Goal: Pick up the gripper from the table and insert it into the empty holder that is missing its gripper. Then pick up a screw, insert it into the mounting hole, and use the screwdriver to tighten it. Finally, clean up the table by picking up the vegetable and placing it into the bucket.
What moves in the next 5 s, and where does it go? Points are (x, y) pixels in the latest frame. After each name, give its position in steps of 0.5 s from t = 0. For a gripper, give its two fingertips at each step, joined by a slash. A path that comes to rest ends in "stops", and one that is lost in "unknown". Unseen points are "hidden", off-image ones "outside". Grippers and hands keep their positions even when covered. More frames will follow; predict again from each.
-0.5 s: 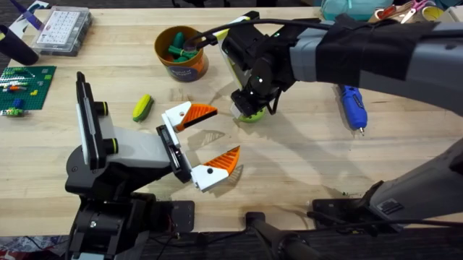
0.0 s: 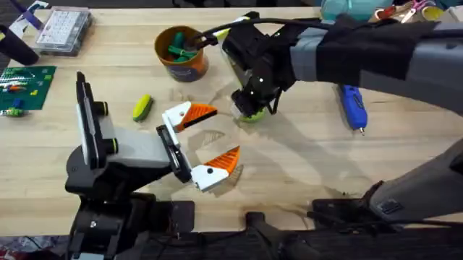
right gripper: (242, 106)/(250, 97) (254, 112)/(271, 97) (265, 118)/(291, 96) (277, 124)/(311, 95) (290, 137)/(323, 106) (266, 123)/(298, 95) (241, 107)/(269, 83) (233, 108)/(257, 87) (234, 108)/(253, 91) (236, 105)/(252, 92) (238, 105)/(251, 94)

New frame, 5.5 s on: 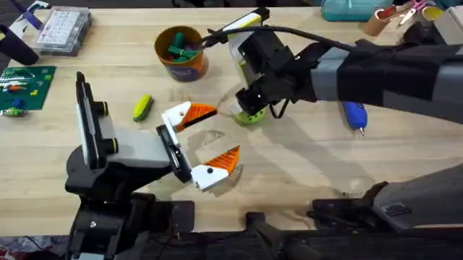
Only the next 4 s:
right gripper: (239, 105)/(250, 95) (240, 105)/(250, 96) (241, 104)/(250, 96) (241, 104)/(249, 97) (242, 104)/(248, 98) (244, 103)/(247, 100) (245, 103)/(247, 100) (245, 102)/(247, 99) (245, 97)/(247, 95)

